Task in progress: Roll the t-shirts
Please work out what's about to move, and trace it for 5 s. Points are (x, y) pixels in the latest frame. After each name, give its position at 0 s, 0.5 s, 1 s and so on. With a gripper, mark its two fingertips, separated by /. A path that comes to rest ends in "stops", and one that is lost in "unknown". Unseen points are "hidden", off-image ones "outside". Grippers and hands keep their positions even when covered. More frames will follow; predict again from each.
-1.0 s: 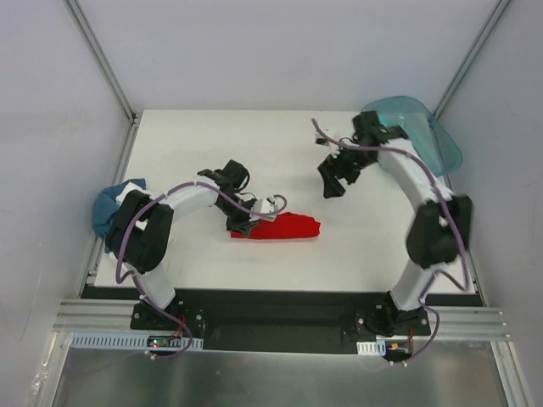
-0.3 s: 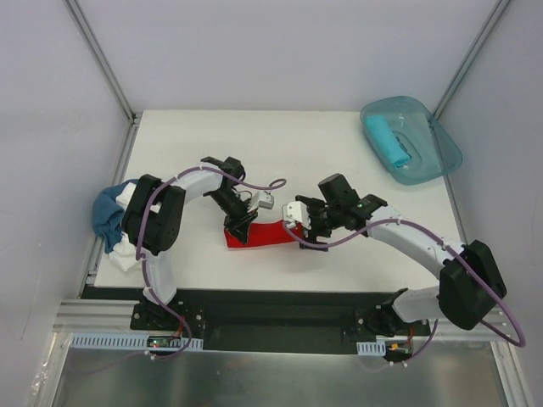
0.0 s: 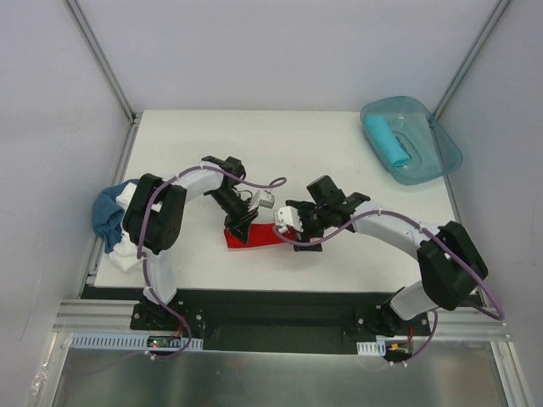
robot's left gripper: (247, 241)/(247, 243) (245, 240)/(245, 242) (243, 241)/(244, 242) (233, 231)/(236, 231) (225, 218)/(228, 226) (242, 226)/(244, 228) (242, 234)/(244, 236) (243, 235)/(244, 236) (246, 236)/(248, 237) stops
robot's right gripper: (298, 249)/(293, 221) (295, 235)/(294, 231) (297, 240)/(295, 237) (295, 236)/(295, 234) (295, 235)/(295, 234) (295, 236)/(295, 234) (297, 238)/(297, 227) (318, 207)/(325, 177) (293, 251)/(288, 221) (280, 250)/(272, 222) (278, 252)/(268, 231)

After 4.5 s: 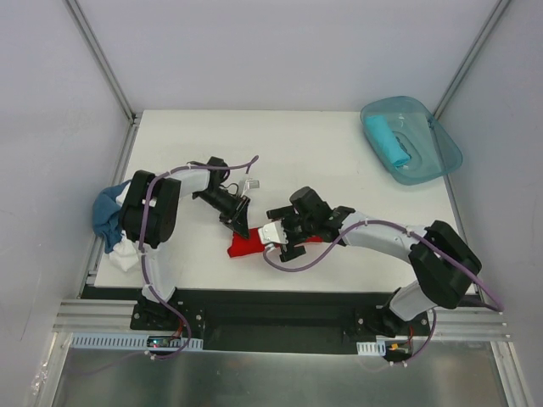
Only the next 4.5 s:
red rolled t-shirt: (276, 237) (276, 236) (277, 234) (281, 225) (320, 171) (399, 113) (406, 131) (400, 138) stops
robot's left gripper: (248, 236)/(250, 236) (248, 236)/(250, 236) (247, 235)/(249, 235) (231, 193)/(235, 196) (230, 190)/(234, 194) (224, 207)/(229, 210) (226, 208)/(231, 211) (227, 210)/(232, 213) (228, 211)/(232, 214) (230, 196)/(235, 200)
robot's right gripper: (280, 250)/(271, 223) (278, 252)/(268, 232) (271, 240)/(267, 233) (275, 228)/(273, 223) (315, 158)/(316, 152) (409, 105)/(414, 101) (412, 125)/(417, 122) (403, 134)/(406, 131) (394, 137)/(405, 130) (393, 132)/(416, 114)

